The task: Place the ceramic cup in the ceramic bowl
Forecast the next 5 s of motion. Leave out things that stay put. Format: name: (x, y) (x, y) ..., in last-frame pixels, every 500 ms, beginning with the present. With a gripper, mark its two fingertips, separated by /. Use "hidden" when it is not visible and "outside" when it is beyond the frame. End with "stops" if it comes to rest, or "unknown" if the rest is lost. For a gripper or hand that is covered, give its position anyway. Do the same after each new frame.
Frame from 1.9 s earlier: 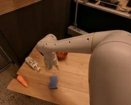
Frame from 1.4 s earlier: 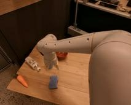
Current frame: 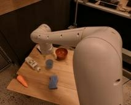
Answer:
robot's right gripper: (44, 59)/(56, 57) (45, 57)/(57, 56) (47, 58)/(58, 57) (48, 60)/(59, 60) (48, 65)/(59, 65) (46, 60)/(55, 59) (50, 61)/(51, 60) (48, 62)/(54, 61) (46, 63)/(57, 60) stops

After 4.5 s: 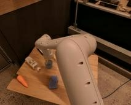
small blue ceramic cup: (49, 64) (49, 64) (49, 64) (47, 62) (47, 56) (52, 48) (56, 44) (57, 45) hidden hidden hidden
robot's right gripper: (45, 63)/(57, 60) (46, 63)/(57, 61) (48, 65)/(55, 63) (49, 62)/(50, 62) (49, 55)/(50, 55) (55, 47)/(55, 47) (59, 44)/(60, 44) (60, 46)/(61, 46) (62, 49)/(63, 49) (61, 53)/(65, 52) (58, 53)/(69, 52)

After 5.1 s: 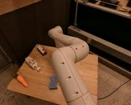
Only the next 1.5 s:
robot's right gripper: (58, 53)/(69, 51) (58, 53)/(69, 51) (58, 51)/(70, 49) (60, 48)/(71, 48)

